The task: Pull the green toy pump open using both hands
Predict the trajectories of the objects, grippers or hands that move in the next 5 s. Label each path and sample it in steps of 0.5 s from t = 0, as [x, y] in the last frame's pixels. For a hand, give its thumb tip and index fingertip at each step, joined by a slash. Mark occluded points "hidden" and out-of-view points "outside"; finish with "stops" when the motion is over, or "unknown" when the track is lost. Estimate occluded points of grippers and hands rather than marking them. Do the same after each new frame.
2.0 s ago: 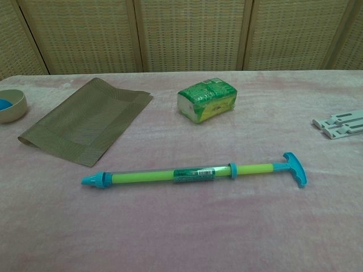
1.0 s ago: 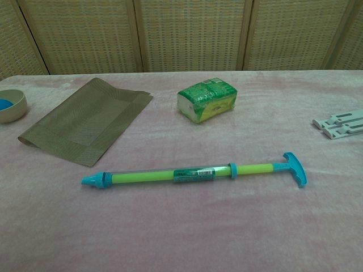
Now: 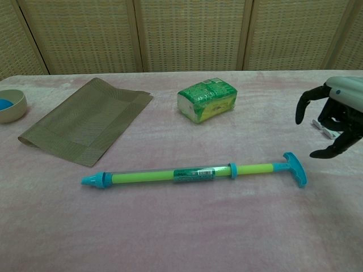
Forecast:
green and blue toy pump: [195, 174] [195, 174] [195, 174] [196, 174] [198, 161] [199, 135] [202, 118] [205, 108] [202, 104] [199, 103] [202, 102]
left robot hand: outside outside outside outside outside outside outside outside [47, 94]/[62, 69] [72, 107]/[87, 82] [91, 111]/[105, 87]
right robot hand: [311, 155]/[298, 122] [275, 173]/[268, 151] [275, 177]/[267, 158] [276, 178]/[271, 163] [279, 166]/[278, 153] [283, 140]/[282, 127] [283, 122]/[282, 109] [282, 113]/[281, 100] [283, 109]/[281, 96] stops

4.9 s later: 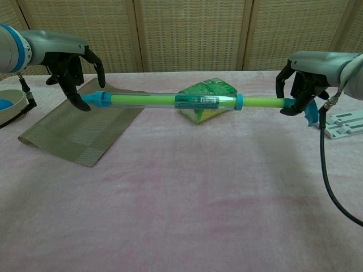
green and blue toy pump: [200, 102] [208, 100] [207, 99] [204, 101] [191, 103] [179, 108] [177, 112] [180, 115] [203, 151] [206, 175] [205, 179]
left robot hand: [88, 109]/[103, 86] [102, 117]/[115, 90] [107, 104]/[117, 86] [98, 103]/[107, 91] [59, 109]/[69, 96] [20, 123]/[30, 109] [10, 133]/[19, 119] [10, 135]/[20, 122] [1, 132]/[25, 113] [12, 90]/[7, 65] outside
right robot hand: [282, 111]/[281, 97] [287, 111]/[286, 97] [286, 112]/[286, 98] [293, 114]/[292, 99] [305, 114]/[305, 99] [317, 113]/[317, 99] [326, 115]/[326, 100] [331, 117]/[331, 102] [351, 130]/[342, 111] [346, 99]/[359, 73] [359, 79]/[362, 54]

